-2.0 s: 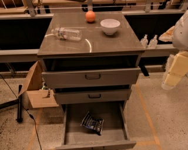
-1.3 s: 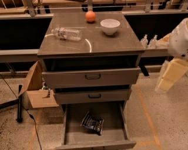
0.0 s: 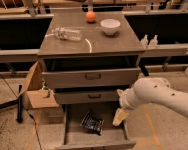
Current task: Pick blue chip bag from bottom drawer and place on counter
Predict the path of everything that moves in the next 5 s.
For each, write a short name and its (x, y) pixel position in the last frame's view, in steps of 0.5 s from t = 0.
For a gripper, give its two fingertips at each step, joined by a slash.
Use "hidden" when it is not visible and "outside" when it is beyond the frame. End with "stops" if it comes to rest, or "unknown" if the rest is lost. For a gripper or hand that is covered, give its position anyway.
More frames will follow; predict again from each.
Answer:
robot gripper: (117, 90)/(115, 124) (116, 86)/(113, 119) (115, 90)/(111, 123) (114, 97)/(108, 128) (111, 102)/(104, 131) (109, 108)/(101, 133) (107, 111)/(98, 135) (107, 112)/(98, 135) (106, 112)/(97, 134) (105, 113)/(95, 133) (102, 114)/(93, 133)

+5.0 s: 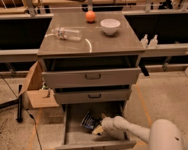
blue chip bag: (93, 124) (93, 124) (93, 124) (94, 124) (96, 121) (99, 118) (100, 117) (101, 114) (103, 109) (107, 99) (111, 92)
robot gripper: (102, 114)/(93, 133) (99, 116)/(91, 133) (97, 118)/(91, 130) (97, 118)/(93, 127) (99, 115)/(96, 124) (101, 112)/(99, 121) (102, 110)/(101, 120) (103, 107)/(101, 118) (106, 103)/(104, 114) (110, 92)/(109, 105) (114, 84)/(112, 98)

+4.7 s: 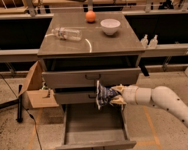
blue chip bag: (108, 96) (112, 90) (115, 84) (121, 76) (126, 63) (127, 50) (120, 41) (114, 35) (109, 32) (104, 30) (101, 33)
robot gripper: (111, 88)/(110, 101) (115, 82)/(114, 96) (118, 76)/(117, 91) (124, 68)/(123, 84) (130, 55)/(128, 71) (130, 42)/(128, 58) (123, 32)/(122, 48) (117, 26)/(116, 42) (111, 24)/(111, 39) (106, 22)/(105, 36) (108, 17)/(104, 40)

